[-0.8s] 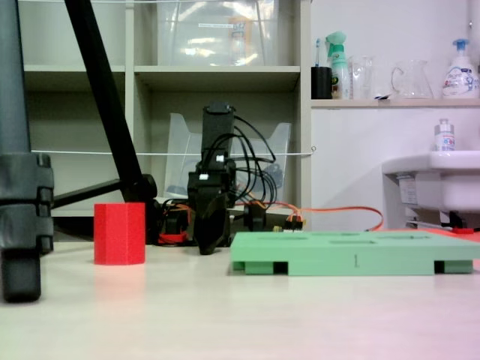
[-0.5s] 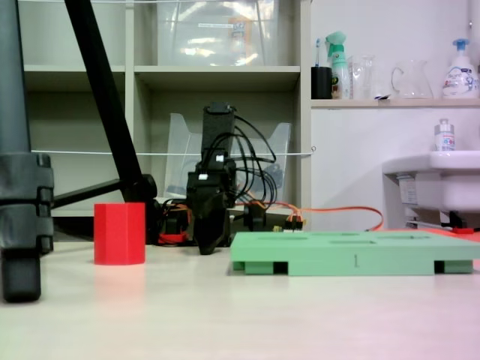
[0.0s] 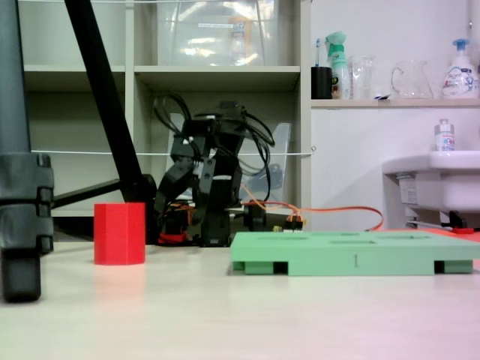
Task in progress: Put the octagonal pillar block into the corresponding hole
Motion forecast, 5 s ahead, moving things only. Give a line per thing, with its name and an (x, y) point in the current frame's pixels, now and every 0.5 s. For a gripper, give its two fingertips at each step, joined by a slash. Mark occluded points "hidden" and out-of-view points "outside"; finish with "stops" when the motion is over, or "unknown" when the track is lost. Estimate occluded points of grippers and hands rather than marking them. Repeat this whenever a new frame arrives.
red octagonal block: (119, 233) (119, 233) (119, 233) (120, 233) (122, 231) (163, 200) (274, 179) (332, 195) (338, 204) (336, 209) (335, 213)
gripper: (162, 222)/(187, 226) (115, 172)/(163, 175) (92, 205)/(144, 206) (85, 226)/(138, 225) (92, 230)/(139, 229) (124, 191)/(168, 191) (252, 170)/(294, 167) (309, 192)/(347, 189) (317, 196)/(353, 193) (310, 201)/(349, 197) (306, 206)/(345, 203)

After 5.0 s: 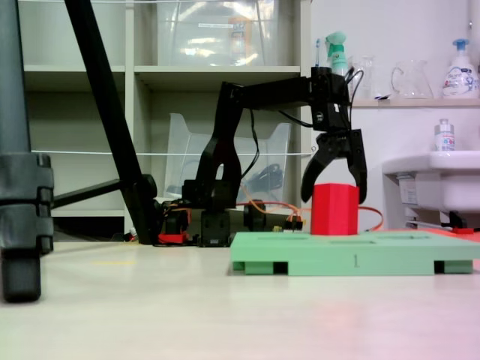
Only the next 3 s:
red octagonal block: (335, 213) (335, 228) stops
gripper: (306, 206)/(345, 203) (307, 220)/(348, 217) (296, 188)/(342, 181) (259, 128)/(295, 129) (198, 164)/(211, 186) (204, 215)/(206, 244) (205, 237)/(209, 259)

